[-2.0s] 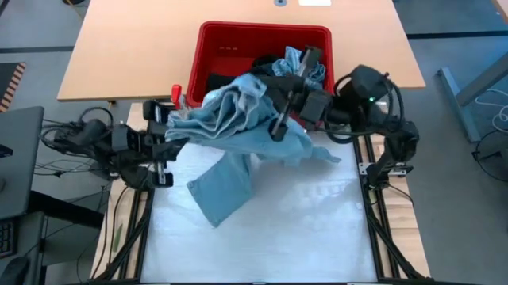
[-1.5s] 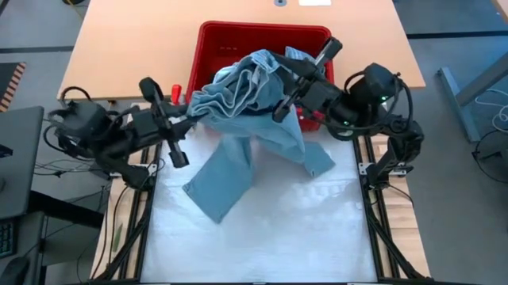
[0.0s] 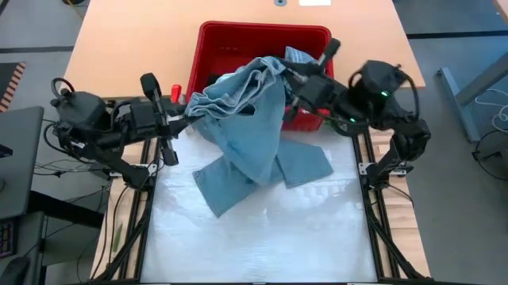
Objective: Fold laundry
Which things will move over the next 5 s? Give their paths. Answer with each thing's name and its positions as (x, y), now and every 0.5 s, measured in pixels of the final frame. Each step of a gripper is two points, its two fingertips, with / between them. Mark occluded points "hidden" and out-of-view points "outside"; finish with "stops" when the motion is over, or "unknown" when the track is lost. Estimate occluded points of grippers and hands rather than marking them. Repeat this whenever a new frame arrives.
light blue jeans: (250, 133) (237, 159) (234, 187) (234, 191) (234, 190) (235, 193) (235, 194) (236, 193) (236, 196) (241, 189) (253, 169)
robot's left gripper: (200, 112)/(201, 114) (190, 139)/(190, 142) (197, 178)/(196, 181) (210, 169)/(209, 171) (214, 171)/(214, 173) (219, 168)/(219, 170) (217, 162)/(217, 164) (218, 172)/(218, 175) (229, 183)/(229, 185) (231, 169)/(231, 174) (215, 138)/(215, 152)
robot's right gripper: (281, 53)/(282, 52) (265, 112)/(266, 104) (278, 165)/(276, 140) (253, 165)/(249, 138) (250, 160)/(246, 138) (246, 182)/(240, 162) (241, 181)/(236, 161) (237, 171)/(236, 147) (235, 180)/(231, 158) (242, 167)/(241, 165) (292, 107)/(292, 105)

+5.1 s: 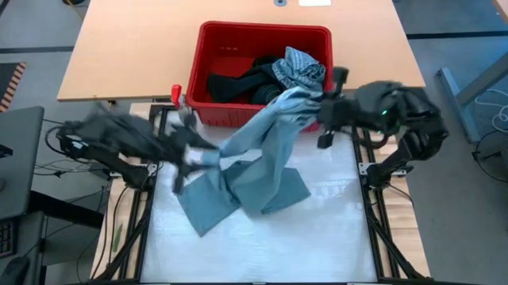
light blue jeans: (256, 165) (267, 162) (290, 157) (317, 157) (326, 169) (280, 119) (272, 97) (270, 102) (270, 103) (271, 93) (271, 75)
robot's left gripper: (226, 156)/(225, 170) (232, 181)/(235, 192) (214, 161)/(217, 167) (204, 139)/(206, 142) (217, 132)/(219, 135) (215, 125)/(217, 128) (239, 148)/(241, 152) (262, 158)/(265, 164) (264, 138)/(274, 150) (254, 79)/(254, 80) (203, 18)/(203, 18)
robot's right gripper: (298, 101)/(299, 99) (312, 110)/(312, 108) (329, 111)/(329, 108) (376, 138)/(376, 135) (330, 105)/(331, 102) (286, 40)/(289, 38) (302, 34)/(304, 32) (305, 34)/(307, 32) (303, 36)/(305, 34) (322, 29)/(324, 26) (357, 18)/(360, 15)

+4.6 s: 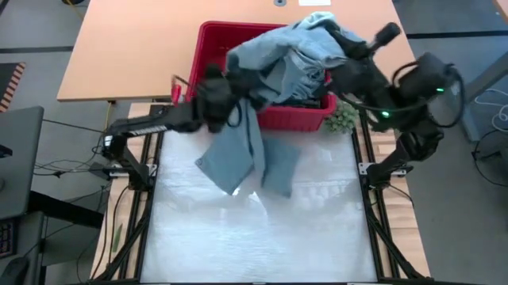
light blue jeans: (271, 91) (270, 71) (290, 83) (290, 116) (290, 137) (291, 151) (285, 157) (278, 163) (280, 183) (282, 206) (288, 214)
robot's left gripper: (246, 62)/(246, 62) (203, 27)/(203, 27) (238, 113)/(238, 113) (238, 188)/(238, 188) (215, 181)/(218, 193) (242, 127)/(248, 133) (270, 153)/(272, 155) (304, 195)/(304, 195) (293, 237)/(293, 237) (270, 219)/(270, 219) (271, 245)/(271, 245)
robot's right gripper: (327, 30)/(330, 27) (354, 20)/(357, 17) (350, 39)/(352, 37) (337, 83)/(338, 81) (335, 84)/(337, 82) (311, 122)/(312, 120) (312, 115)/(313, 113) (297, 112)/(298, 110) (295, 133)/(295, 131) (310, 162)/(310, 160) (318, 182)/(317, 180)

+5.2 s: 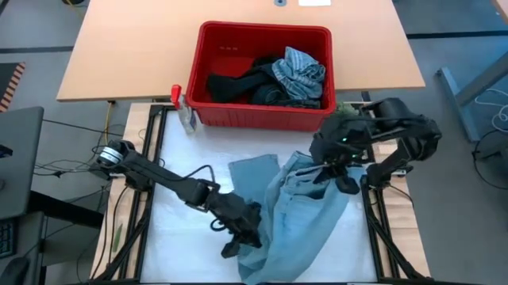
light blue jeans: (291, 217) (278, 222) (270, 222) (270, 217) (269, 217) (269, 217) (269, 217) (269, 217) (267, 219) stops
robot's left gripper: (260, 247)/(260, 247) (243, 255)/(243, 255) (221, 234)/(221, 234) (220, 226)/(220, 226) (217, 232)/(217, 232) (230, 250)/(228, 256) (243, 252)/(243, 262) (248, 262)/(248, 262) (248, 276)/(248, 276) (249, 277)/(249, 277) (247, 282)/(247, 282)
robot's right gripper: (315, 185)/(314, 183) (290, 194)/(290, 193) (266, 184)/(266, 183) (267, 155)/(270, 145) (292, 200)/(294, 187) (300, 241)/(304, 229) (310, 267)/(313, 253) (277, 270)/(277, 254) (256, 244)/(256, 228) (250, 231)/(252, 216) (253, 188)/(257, 177)

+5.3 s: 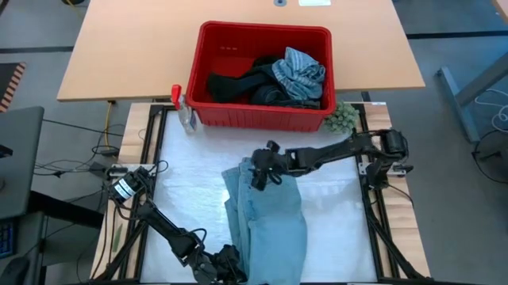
light blue jeans: (266, 222) (266, 222) (266, 222) (266, 222) (265, 221) (263, 219) (259, 216) (258, 215) (258, 214) (257, 209) (257, 196)
robot's left gripper: (247, 282)/(247, 282) (244, 283)/(244, 283) (243, 283)/(243, 283) (243, 283)/(243, 283) (243, 282)/(243, 282) (242, 280)/(242, 281) (242, 279)/(242, 279) (241, 278)/(241, 278) (239, 275)/(239, 275) (240, 271)/(240, 271) (229, 234)/(230, 238)
robot's right gripper: (247, 170)/(252, 159) (239, 173)/(242, 164) (236, 160)/(236, 160) (246, 170)/(248, 159) (252, 176)/(252, 172) (243, 159)/(244, 158) (243, 152)/(245, 148) (249, 163)/(254, 151) (253, 204)/(256, 191) (251, 186)/(257, 176) (251, 153)/(257, 142)

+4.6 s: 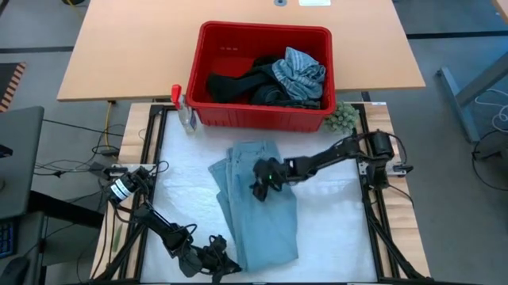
light blue jeans: (257, 206) (257, 193) stops
robot's left gripper: (240, 268)/(240, 269) (224, 225)/(225, 229) (231, 227)/(231, 232) (248, 250)/(250, 254) (249, 249)/(251, 254) (237, 255)/(239, 260) (236, 245)/(239, 250) (232, 239)/(239, 248) (241, 247)/(247, 254) (252, 250)/(255, 261) (255, 250)/(260, 261)
robot's right gripper: (251, 179)/(257, 169) (254, 159)/(260, 147) (299, 220)/(304, 210) (297, 240)/(302, 230) (288, 245)/(292, 234) (288, 246)/(291, 234) (288, 247)/(291, 235) (288, 248)/(291, 237) (287, 247)/(291, 236) stops

